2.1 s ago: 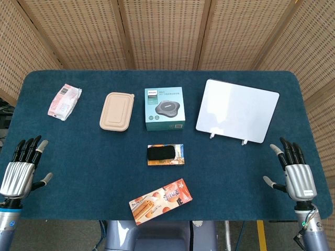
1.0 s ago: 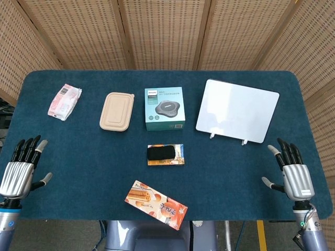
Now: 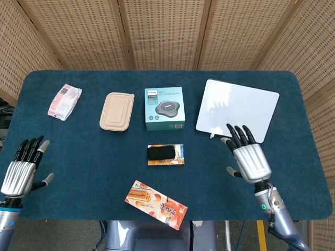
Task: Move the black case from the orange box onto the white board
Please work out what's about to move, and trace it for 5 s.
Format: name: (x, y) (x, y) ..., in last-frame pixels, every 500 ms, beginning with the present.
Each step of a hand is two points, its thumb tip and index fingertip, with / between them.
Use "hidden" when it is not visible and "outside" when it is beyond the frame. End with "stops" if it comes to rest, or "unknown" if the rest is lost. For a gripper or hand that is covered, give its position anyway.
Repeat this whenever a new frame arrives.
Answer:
left hand: (53, 174)/(49, 141) (51, 172)/(45, 139) (50, 171)/(44, 137) (50, 170)/(43, 137) (50, 169)/(43, 136) (50, 168)/(44, 135) stops
right hand: (228, 168)/(222, 139) (198, 170)/(191, 142) (187, 169)/(180, 142) (180, 166)/(173, 141) (174, 164)/(167, 139) (171, 164)/(165, 139) (168, 165)/(162, 142) (165, 165)/(159, 142) (161, 164)/(155, 141) (160, 163)/(153, 140) (162, 162)/(157, 141)

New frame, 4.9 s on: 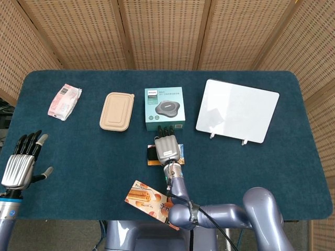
black case: (161, 153) (162, 154) (165, 150) (178, 137) (209, 121) (232, 115) (233, 111) stops
left hand: (52, 168)/(47, 135) (51, 168)/(47, 135) (52, 168)/(48, 135) (53, 168)/(47, 135) (56, 170)/(52, 138) (62, 173)/(60, 141) (62, 172)/(60, 140) stops
right hand: (162, 162)/(157, 141) (163, 162)/(159, 143) (167, 158)/(163, 139) (183, 146)/(179, 126) (209, 131)/(215, 111) (230, 123)/(239, 105) (231, 119)/(239, 102) stops

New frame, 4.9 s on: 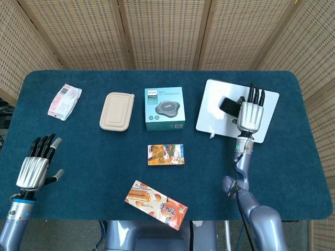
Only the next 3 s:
right hand: (232, 118)/(240, 100) (231, 119)/(238, 100) (230, 120)/(237, 101) (231, 122)/(244, 86) (231, 125)/(247, 90) (250, 149)/(265, 115) (262, 169)/(275, 136)

